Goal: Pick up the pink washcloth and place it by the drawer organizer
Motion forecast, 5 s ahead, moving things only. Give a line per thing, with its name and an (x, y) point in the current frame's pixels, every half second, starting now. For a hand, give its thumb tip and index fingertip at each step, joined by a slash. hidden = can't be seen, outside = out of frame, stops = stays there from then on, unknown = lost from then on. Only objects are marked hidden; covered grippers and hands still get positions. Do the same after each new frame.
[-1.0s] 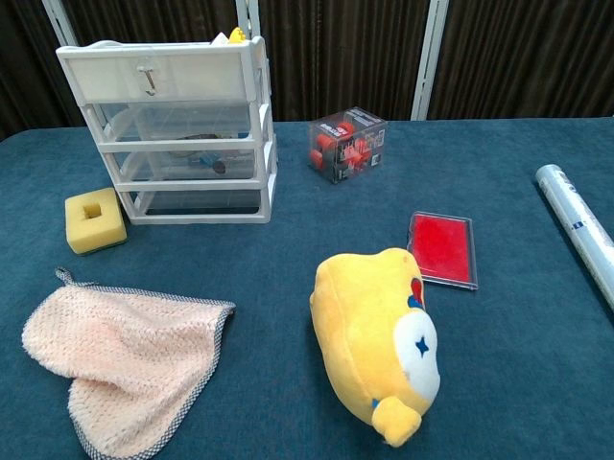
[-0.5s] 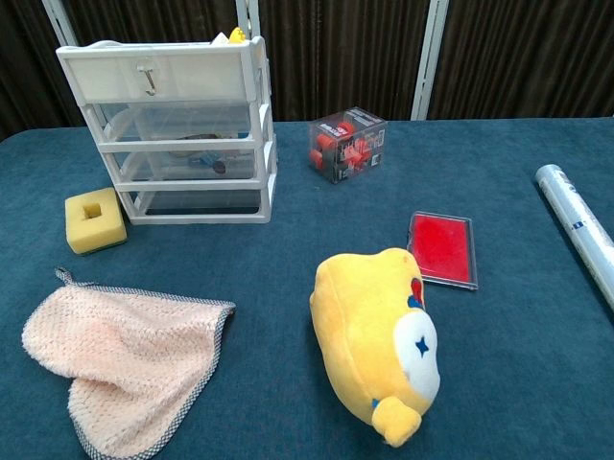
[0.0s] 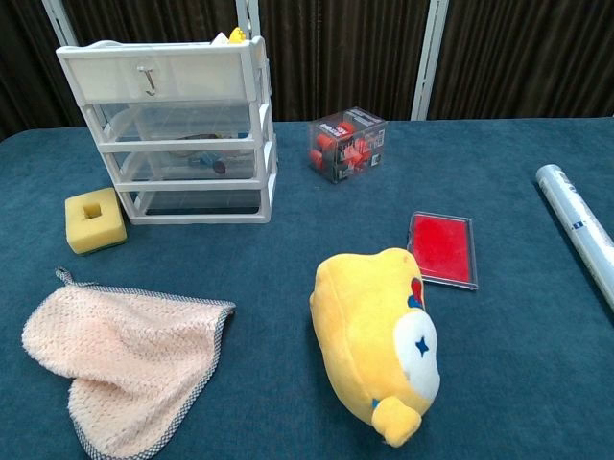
pink washcloth: (129, 357) (129, 357) (129, 357) (128, 357) (144, 269) (172, 212) (197, 208) (227, 212) (238, 203) (243, 201) (244, 202)
five-fingered robot hand: outside (16, 386)/(89, 261) (88, 379)/(138, 293) (105, 346)/(124, 308) (123, 254)/(144, 225) (132, 189)/(164, 168) (160, 186)/(191, 170) (194, 190)/(224, 172) (207, 181)/(235, 163) (213, 181)/(240, 162) (215, 181)/(240, 162)

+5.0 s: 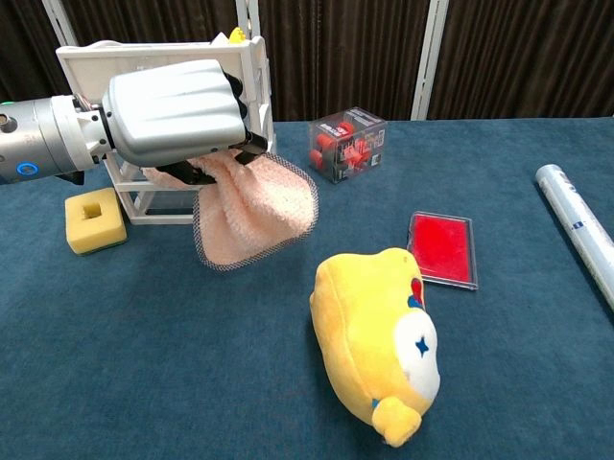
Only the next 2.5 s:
pink washcloth: (244, 202) (246, 202) (240, 209) (239, 208) (218, 233) (213, 233)
five-fingered robot hand: (215, 181)/(240, 162) (218, 182)/(243, 163) (211, 189)/(236, 170) (215, 187)/(250, 156) (205, 220)/(290, 137) (189, 224)/(270, 116)

